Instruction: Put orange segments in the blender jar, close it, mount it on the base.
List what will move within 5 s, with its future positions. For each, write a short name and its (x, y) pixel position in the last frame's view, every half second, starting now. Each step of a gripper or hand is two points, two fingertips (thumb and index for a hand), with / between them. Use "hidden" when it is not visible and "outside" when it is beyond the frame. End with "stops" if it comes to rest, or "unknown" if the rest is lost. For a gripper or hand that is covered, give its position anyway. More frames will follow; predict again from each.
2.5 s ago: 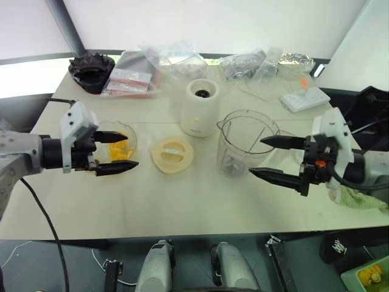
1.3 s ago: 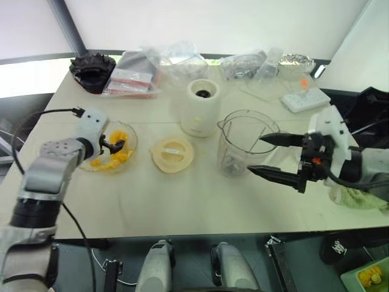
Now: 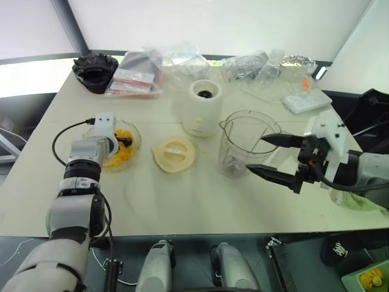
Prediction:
orange segment: (122, 137) (124, 136) (127, 136) (128, 136) (121, 134) (115, 132) (155, 39) (251, 74) (247, 129) (246, 164) (246, 164)
left gripper: (132, 142)/(113, 136) (133, 143)/(117, 136) (135, 142)/(122, 135) (135, 142)/(123, 134) (127, 138)/(117, 132) (120, 134)/(111, 130) (164, 44)/(152, 40) (258, 84)/(254, 72) (262, 116)/(261, 92) (267, 126)/(264, 99) (218, 105)/(210, 82)
right gripper: (246, 166)/(260, 138) (245, 165)/(260, 137) (245, 163)/(260, 135) (245, 164)/(260, 136) (245, 163)/(260, 135) (244, 163)/(260, 135) (250, 161)/(267, 135) (274, 165)/(303, 142) (282, 167)/(315, 147) (287, 167)/(323, 150) (295, 178)/(331, 166)

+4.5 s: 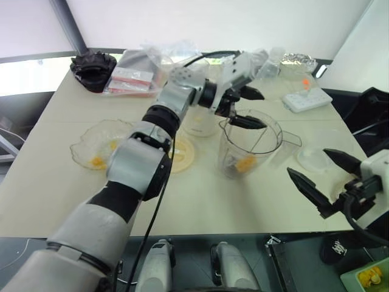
clear blender jar: (250, 144) (250, 144) (250, 144) (247, 144) (244, 144) (244, 144) (244, 144) (244, 144) (244, 144) stops
left gripper: (267, 126)/(264, 99) (218, 105)/(210, 82) (192, 163)/(184, 142) (198, 177)/(188, 156) (199, 174)/(188, 153) (197, 173)/(185, 153) (195, 171)/(183, 151) stops
right gripper: (287, 167)/(323, 150) (295, 178)/(331, 166) (324, 172)/(360, 169) (339, 163)/(371, 162) (339, 161)/(367, 158) (339, 156)/(364, 152) (337, 154)/(361, 150) (340, 151)/(361, 147) (345, 151)/(357, 148) stops

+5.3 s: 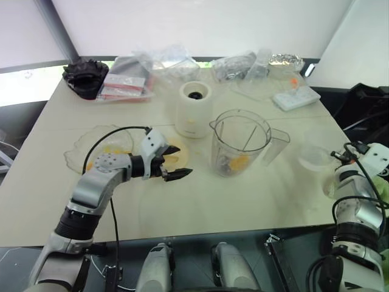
translucent measuring cup: (323, 148) (323, 132) (329, 101) (310, 94) (292, 100) (287, 105) (289, 106) (287, 105) (286, 105) (297, 103) (311, 109)
small orange cap: hidden (329, 75) (295, 82) (287, 83) (287, 83) (287, 83) (291, 85) stops
left gripper: (193, 170)/(181, 150) (195, 164)/(183, 143) (198, 162)/(185, 141) stops
right gripper: (346, 151)/(355, 148) (347, 132)/(356, 128) (354, 97)/(362, 93) (337, 81)/(345, 77) (318, 80)/(326, 75) (311, 82)/(318, 77) (311, 82)/(317, 77) (308, 81)/(315, 76) (308, 81)/(314, 76) (323, 88)/(330, 83) (339, 103)/(347, 99)
human hand: outside (333, 77)/(325, 78) (315, 73)/(310, 71) outside outside outside outside outside outside outside outside

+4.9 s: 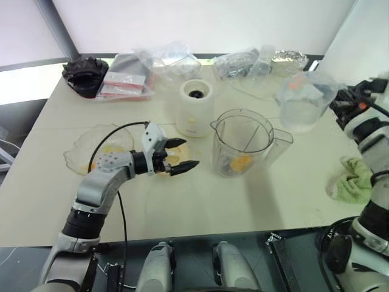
translucent measuring cup: (306, 100) (317, 124) (325, 141) (320, 140) (322, 141) (320, 141) (326, 144) (326, 144) (325, 145) stops
left gripper: (200, 161)/(187, 141) (199, 163)/(186, 142) (198, 165)/(185, 144) (196, 164)/(183, 143) (197, 164)/(184, 144) (186, 155)/(176, 134) (170, 143)/(167, 128) (169, 153)/(166, 138) (172, 157)/(169, 143) (175, 157)/(173, 145) (178, 157)/(176, 147)
right gripper: (335, 94)/(342, 89) (344, 121)/(352, 118) (351, 143)/(359, 141) (342, 145)/(365, 140) (343, 153)/(371, 150) (325, 158)/(349, 158) (290, 163)/(311, 160) (276, 169)/(297, 165) (273, 168)/(294, 163) (272, 165)/(292, 160) (271, 163)/(291, 157)

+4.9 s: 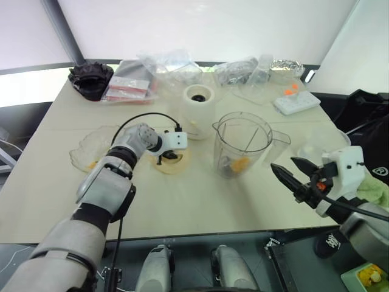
orange segment: (241, 164) (241, 164) (241, 164) (241, 164) (241, 164) (241, 164) (240, 164) (232, 166) (215, 169) stops
cream blender lid: (169, 156) (169, 157) (168, 156) (170, 151) (174, 148) (171, 146) (169, 137) (177, 108) (202, 92) (209, 119) (209, 141)
clear blender jar: (244, 144) (244, 144) (245, 144) (246, 145) (245, 145) (245, 145) (244, 145) (237, 146) (215, 150) (213, 152) (212, 154)
left gripper: (178, 157)/(176, 147) (178, 157)/(176, 147) (177, 156)/(176, 148) (177, 150)/(177, 142) (182, 147)/(181, 140) (179, 145)/(178, 137) (177, 137)/(176, 128) (185, 110)/(184, 99) (211, 96)/(212, 83) (217, 124)/(220, 112) (217, 146)/(221, 134)
right gripper: (270, 163)/(291, 158) (272, 161)/(291, 156) (272, 160)/(291, 154) (272, 159)/(292, 154) (273, 159)/(293, 157) (268, 152)/(286, 152) (266, 147)/(281, 147) (262, 148)/(270, 147) (238, 148)/(246, 146) stops

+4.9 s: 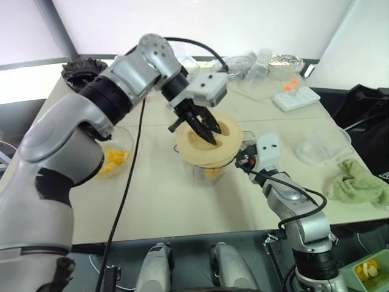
translucent measuring cup: (323, 145) (323, 145) (321, 145) (321, 146) (321, 149) (322, 149) (324, 151) (326, 152) (329, 152) (331, 152) (331, 149)
cream blender lid: (209, 140) (211, 143) (209, 146) (210, 149) (212, 149) (213, 148) (215, 145) (216, 142) (214, 140) (210, 136) (205, 134)
small orange cap: (288, 88) (288, 88) (285, 89) (285, 91) (286, 94) (287, 94) (289, 96) (290, 98) (293, 97) (295, 94) (294, 89)
left gripper: (216, 145)/(221, 133) (217, 149)/(222, 138) (215, 153)/(220, 143) (217, 155)/(222, 146) (219, 154)/(222, 145) (222, 151)/(222, 141) (224, 146)/(222, 136) (225, 142)/(222, 133) (225, 139)/(220, 128) (216, 124)/(209, 110) (198, 93)/(188, 82)
right gripper: (238, 150)/(245, 147) (240, 152)/(247, 150) (238, 154)/(245, 151) (239, 155)/(247, 152) (240, 155)/(248, 153) (241, 154)/(248, 152) (242, 154)/(249, 151) (242, 152)/(249, 150) (240, 149)/(250, 147) (237, 144)/(248, 142) (234, 141)/(246, 138)

